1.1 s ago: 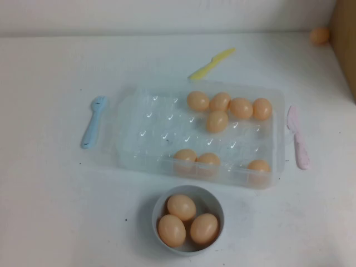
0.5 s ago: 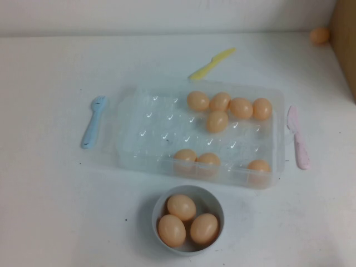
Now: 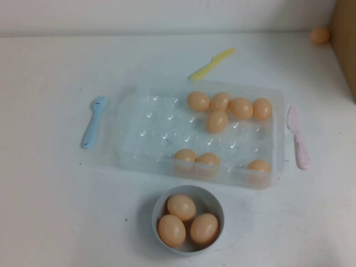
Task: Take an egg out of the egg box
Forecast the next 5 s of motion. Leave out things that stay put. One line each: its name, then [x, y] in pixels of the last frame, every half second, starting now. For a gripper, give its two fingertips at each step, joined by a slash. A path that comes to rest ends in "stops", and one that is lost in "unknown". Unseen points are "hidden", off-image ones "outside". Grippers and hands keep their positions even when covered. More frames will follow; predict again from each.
brown egg: [241, 108] [241, 108] [241, 108] [241, 108] [241, 108] [241, 108] [241, 108] [241, 108] hidden [239, 101] [223, 134]
robot's right gripper: outside outside outside [349, 120]/[349, 120] [316, 91]/[316, 91] [267, 95]/[267, 95] [239, 113]/[249, 101] [232, 108]/[246, 93] [233, 113]/[244, 102] [236, 96]/[246, 84] [204, 149]/[213, 132]

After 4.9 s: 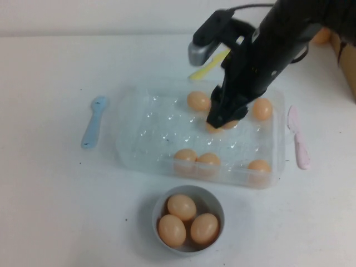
brown egg: [228, 117] [206, 200] [202, 210] [198, 210] [194, 211] stops
gray bowl: [188, 220] [188, 220] [182, 219] [179, 219] [175, 219] stops
brown egg: [181, 207] [181, 207] [175, 206] [173, 206] stops
brown egg: [172, 231] [172, 231] [164, 228] [161, 227] [158, 226] stops
brown egg: [204, 229] [204, 229] [191, 234] [187, 235] [183, 236] stops
robot's right gripper: [214, 121]/[224, 106] [193, 207]/[201, 189] [192, 218]/[199, 201] [177, 213]/[186, 194] [165, 190]/[175, 175] [186, 131]/[186, 131] [304, 123]/[305, 122] [340, 180]/[340, 179] [342, 178]/[342, 178] outside outside

